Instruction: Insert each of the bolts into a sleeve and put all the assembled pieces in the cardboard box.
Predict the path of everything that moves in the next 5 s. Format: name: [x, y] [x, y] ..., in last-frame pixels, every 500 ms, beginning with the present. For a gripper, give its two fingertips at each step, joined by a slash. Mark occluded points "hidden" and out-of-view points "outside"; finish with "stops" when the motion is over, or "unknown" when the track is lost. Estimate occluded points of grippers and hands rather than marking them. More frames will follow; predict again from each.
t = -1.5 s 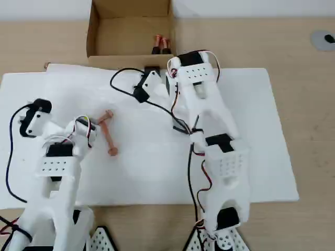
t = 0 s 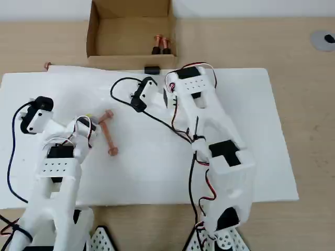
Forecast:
copper bolt: [97, 122] [98, 122] [98, 122] [98, 122] [98, 122] hidden [92, 121] [79, 103] [67, 85] [22, 107] [35, 137]
left gripper: [95, 124]/[90, 115] [95, 125]/[90, 115] [96, 125]/[90, 115] [102, 127]/[92, 115] [113, 130]/[95, 115] [117, 118]/[96, 106] [114, 105]/[93, 99] [106, 96]/[85, 88] [99, 87]/[76, 76] [84, 98]/[60, 90] [38, 146]/[17, 146]
right gripper: [169, 104]/[177, 97] [185, 105]/[194, 98] [201, 106]/[210, 99] [211, 119]/[219, 112] [215, 140]/[224, 132] [216, 153]/[225, 145] stops

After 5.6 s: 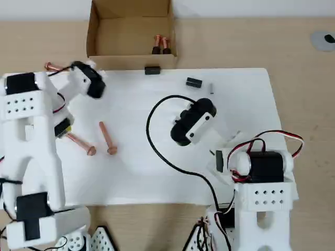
copper bolt: [80, 143] [80, 143] [80, 143] [80, 143] [80, 142] [81, 142] [64, 155] [59, 158] [59, 158] [64, 156] [70, 153]
left gripper: [70, 129]/[51, 120] [71, 139]/[65, 125] [78, 144]/[76, 128] [81, 142]/[80, 127] [83, 139]/[82, 126] [86, 136]/[84, 124] [86, 135]/[85, 119] [75, 129]/[65, 126] [63, 139]/[46, 149] [63, 168]/[51, 172] [66, 162]/[54, 165]
right gripper: [214, 155]/[222, 147] [213, 156]/[222, 149] [212, 157]/[221, 149] [212, 154]/[220, 146] [212, 151]/[220, 143] [211, 147]/[220, 140] [211, 147]/[220, 140] [211, 146]/[220, 139] [211, 145]/[220, 137] stops

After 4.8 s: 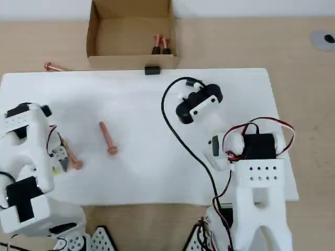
copper bolt: [70, 153] [69, 153] [81, 144] [81, 144] [80, 145] [80, 145] [80, 145] [80, 145] [80, 145] [79, 146] [77, 148]
left gripper: [66, 172]/[55, 174] [65, 148]/[52, 151] [77, 166]/[67, 169] [87, 144]/[75, 143] [86, 139]/[78, 133] [77, 148]/[80, 134] [80, 153]/[85, 137] [82, 155]/[87, 138] [84, 147]/[85, 138] [87, 148]/[88, 140] [83, 151]/[84, 141]

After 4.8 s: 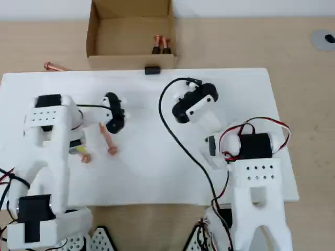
copper bolt: [77, 148] [77, 148] [78, 147] [82, 143] [87, 139] [88, 135] [73, 136] [73, 147] stops
copper bolt: [107, 138] [107, 138] [107, 138] [107, 138] [110, 137] [115, 134] [133, 122] [139, 113] stops
left gripper: [84, 150]/[85, 141] [81, 153]/[84, 142] [81, 149]/[83, 141] [84, 144]/[85, 137] [87, 140]/[87, 134] [85, 137]/[85, 130] [72, 137]/[71, 128] [73, 149]/[72, 138] [82, 146]/[79, 137] [84, 147]/[81, 140] [85, 147]/[82, 140]

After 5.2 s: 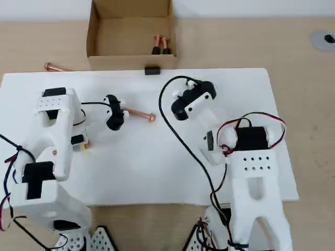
copper bolt: [72, 147] [69, 98] [52, 103] [36, 108] [42, 114] [61, 120] [81, 127] [93, 132] [100, 138] [107, 139] [105, 145]
left gripper: [85, 147]/[82, 140] [85, 97]/[83, 91] [58, 94]/[50, 92] [31, 90]/[17, 92] [34, 94]/[18, 97] [58, 102]/[42, 105] [81, 111]/[65, 112] [95, 118]/[79, 118] [103, 124]/[85, 123] [111, 123]/[94, 122] [108, 132]/[92, 131]
right gripper: [207, 139]/[216, 131] [207, 134]/[216, 127] [166, 115]/[175, 107] [125, 96]/[134, 86] [109, 103]/[117, 92] [109, 127]/[117, 114] [108, 151]/[116, 137] [108, 161]/[115, 146] [107, 161]/[114, 146] [108, 163]/[115, 146] [108, 164]/[114, 148]

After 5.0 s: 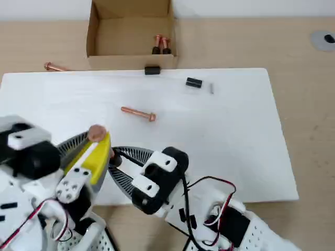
copper bolt: [105, 145] [111, 158] [120, 160] [132, 112] [143, 63] hidden hidden hidden hidden [151, 45] [151, 45]
black sleeve: [114, 158] [114, 160] [119, 158] hidden hidden hidden hidden hidden hidden [148, 48] [148, 48]
left gripper: [108, 132]/[92, 131] [116, 150]/[100, 146] [121, 159]/[102, 153] [100, 147]/[79, 145] [79, 135]/[57, 136] [77, 135]/[56, 138] [81, 139]/[62, 142] [82, 138]/[62, 141] [89, 126]/[70, 128] [116, 98]/[98, 97] [138, 104]/[117, 111]
right gripper: [108, 164]/[114, 148] [109, 165]/[116, 148] [113, 159]/[121, 143] [124, 111]/[134, 100] [136, 63]/[148, 56] [141, 19]/[152, 16] [146, 29]/[156, 26] [145, 40]/[158, 37] [152, 34]/[173, 30] [193, 28]/[215, 26] [238, 25]/[263, 24]

